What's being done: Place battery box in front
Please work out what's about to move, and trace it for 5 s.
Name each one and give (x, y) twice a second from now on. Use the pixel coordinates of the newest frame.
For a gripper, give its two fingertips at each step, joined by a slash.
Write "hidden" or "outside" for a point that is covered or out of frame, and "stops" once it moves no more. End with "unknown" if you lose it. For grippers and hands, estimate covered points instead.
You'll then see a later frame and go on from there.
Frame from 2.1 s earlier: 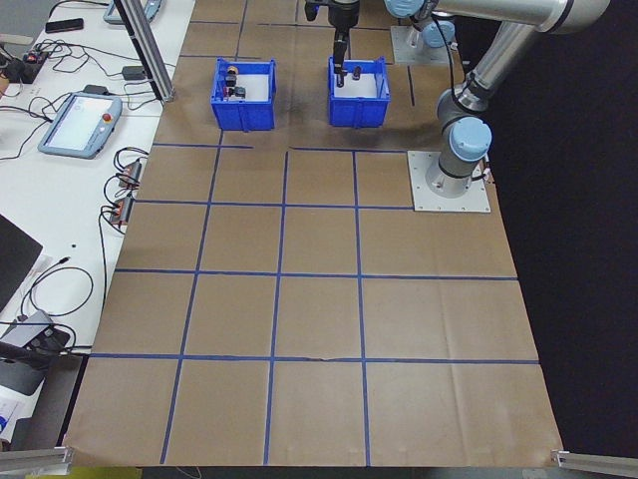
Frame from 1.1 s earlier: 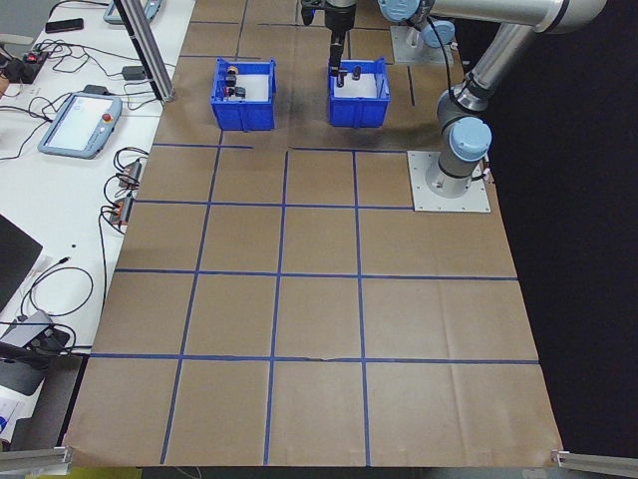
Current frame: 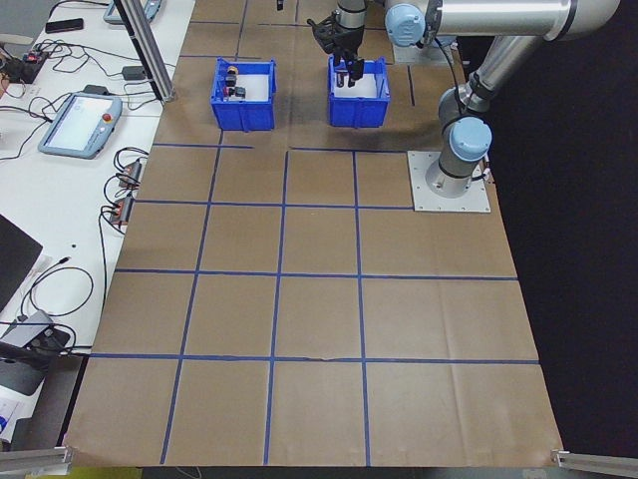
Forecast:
blue bin with push buttons: (243, 95) (243, 95) (243, 95) (243, 95) (243, 95) (242, 91) (238, 81) (237, 70) (248, 49) (259, 28) (269, 10)
blue bin with batteries: (358, 93) (358, 93) (358, 93) (358, 93) (358, 93) (358, 93) (358, 93) (356, 93) (342, 93) (329, 93) (313, 92)
left gripper: (279, 5)/(280, 10) (271, 30)/(282, 34) (262, 56)/(284, 58) (256, 77)/(284, 78) (256, 84)/(281, 84) (257, 85)/(276, 85) (260, 72)/(271, 72) (262, 61)/(267, 61) outside outside outside
right gripper: (338, 72)/(352, 86) (353, 74)/(372, 84) (368, 76)/(392, 82) (378, 79)/(406, 81) (375, 82)/(402, 83) (374, 85)/(398, 85) (378, 87)/(391, 87) (379, 89)/(384, 89) (367, 90)/(372, 90) (355, 90)/(360, 90) (341, 90)/(346, 90)

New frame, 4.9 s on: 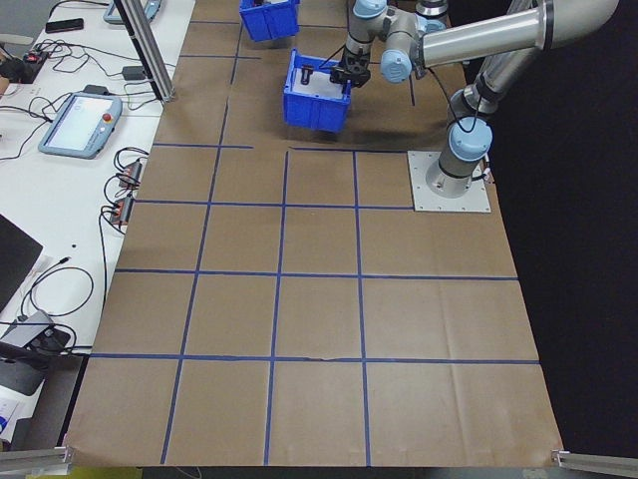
blue bin with push buttons: (269, 10) hidden hidden hidden (314, 2) (319, 16) (326, 37) (328, 52) (329, 67) (331, 75) (333, 82)
blue bin with batteries: (317, 93) (286, 88) (255, 83) (248, 85) (246, 89) stops
left gripper: outside outside outside outside outside outside (349, 24)/(354, 24) (351, 38)/(356, 38) (354, 53)/(359, 53) (353, 61)/(362, 62) (352, 68)/(365, 69)
right gripper: (345, 91)/(350, 91) (312, 85)/(317, 85) (279, 79)/(284, 80) (265, 77)/(277, 79) (257, 75)/(278, 79) (262, 62)/(284, 70) (278, 45)/(296, 58) (301, 44)/(311, 54) (324, 43)/(325, 51) (333, 54)/(334, 62) (341, 63)/(341, 72)

